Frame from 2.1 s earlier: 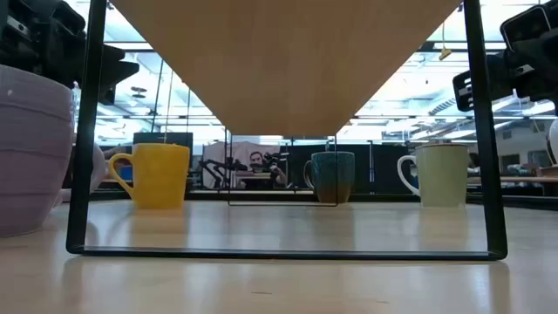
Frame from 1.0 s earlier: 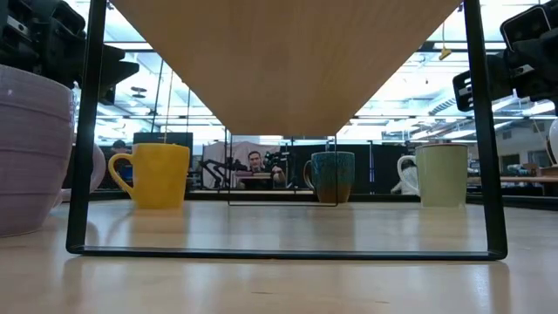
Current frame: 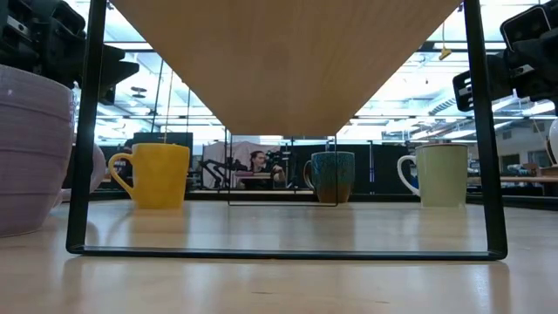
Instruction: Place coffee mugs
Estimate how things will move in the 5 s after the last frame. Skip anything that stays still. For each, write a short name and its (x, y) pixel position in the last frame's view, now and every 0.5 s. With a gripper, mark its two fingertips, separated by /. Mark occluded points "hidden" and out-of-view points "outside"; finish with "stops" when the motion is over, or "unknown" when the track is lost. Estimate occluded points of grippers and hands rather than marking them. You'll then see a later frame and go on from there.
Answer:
right gripper: (475, 59)/(454, 80) (465, 55)/(446, 69) (451, 27)/(440, 37) (442, 2)/(437, 13) (437, 14)/(430, 23) (422, 37)/(421, 46) (403, 65)/(417, 76) (403, 105)/(419, 110) (398, 128)/(413, 130) (404, 143)/(419, 142) (414, 156)/(429, 155)

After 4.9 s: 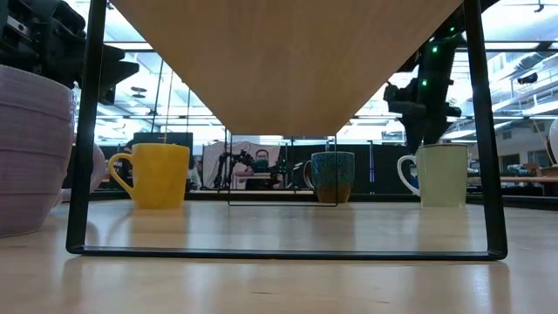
pale green mug: (439, 175) (438, 175) (430, 175) (420, 137) (392, 94) hidden hidden hidden hidden hidden hidden
right gripper: (413, 154)/(429, 154) (418, 165)/(428, 162) (418, 166)/(424, 163) (407, 126)/(413, 123) (379, 82)/(384, 79) (340, 41)/(345, 39) (312, 20)/(317, 18) (299, 21)/(304, 19) (295, 25)/(303, 24) (292, 26)/(307, 24) (295, 18)/(314, 17)

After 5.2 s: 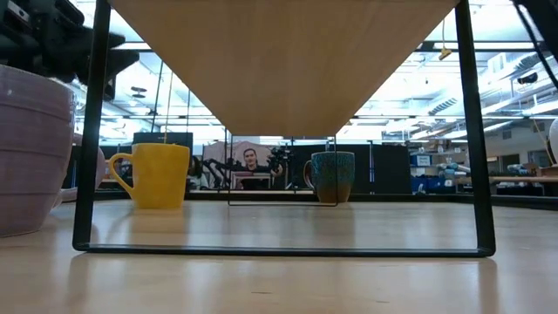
left gripper: (125, 38)/(139, 56) (145, 9)/(157, 28) outside outside outside outside outside outside outside outside outside
right gripper: (298, 13)/(317, 12) (314, 22)/(332, 22) (324, 51)/(340, 53) (332, 90)/(347, 92) (334, 105)/(347, 108) (333, 115)/(346, 118) stops

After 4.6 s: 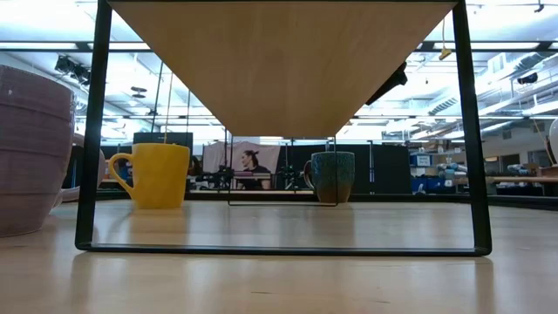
speckled teal and brown mug: (330, 176) (330, 176) (330, 176) (330, 176) (330, 176) (330, 176) (330, 176) (330, 176) (330, 176) (337, 176) (354, 176)
right gripper: (333, 117)/(345, 120) (333, 117)/(345, 120) (332, 118)/(344, 121) (330, 120)/(342, 122) (327, 124)/(338, 126) (327, 134)/(334, 134) (335, 149)/(336, 146) (339, 156)/(337, 153) (339, 163)/(337, 158) (338, 170)/(338, 165) (356, 172)/(356, 167)

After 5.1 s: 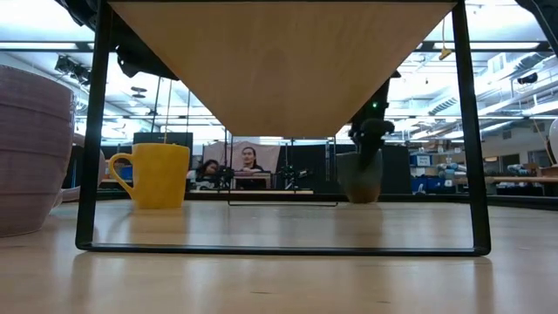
speckled teal and brown mug: (358, 176) (366, 155) (404, 103) (428, 125) (434, 149) (440, 168) (445, 168) stops
right gripper: (361, 172)/(360, 167) (371, 148)/(371, 144) (418, 88)/(417, 83) (462, 111)/(454, 106) (469, 135)/(462, 132) (475, 155)/(468, 152) (478, 153)/(466, 151) (479, 147)/(460, 144) (466, 138)/(451, 137) (440, 139)/(440, 139) (415, 139)/(429, 141)

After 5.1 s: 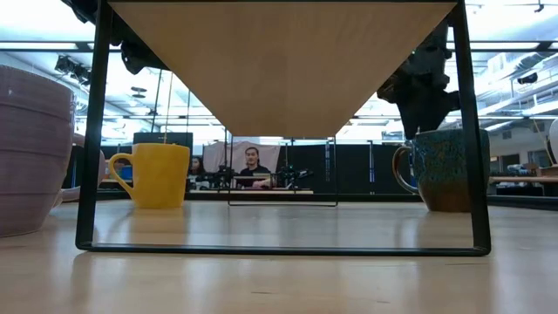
speckled teal and brown mug: (446, 169) (441, 170) (441, 170) (443, 170) (442, 170) (442, 170) (446, 170) (439, 171) (432, 148) (416, 93) (378, 58)
right gripper: (410, 140)/(427, 141) (409, 147)/(426, 146) (428, 146)/(440, 145) (431, 144)/(444, 144) (412, 150)/(430, 149) (420, 166)/(438, 162) (431, 171)/(441, 167) (433, 172)/(438, 167) (436, 147)/(439, 141) (423, 88)/(426, 84) (385, 49)/(389, 45)

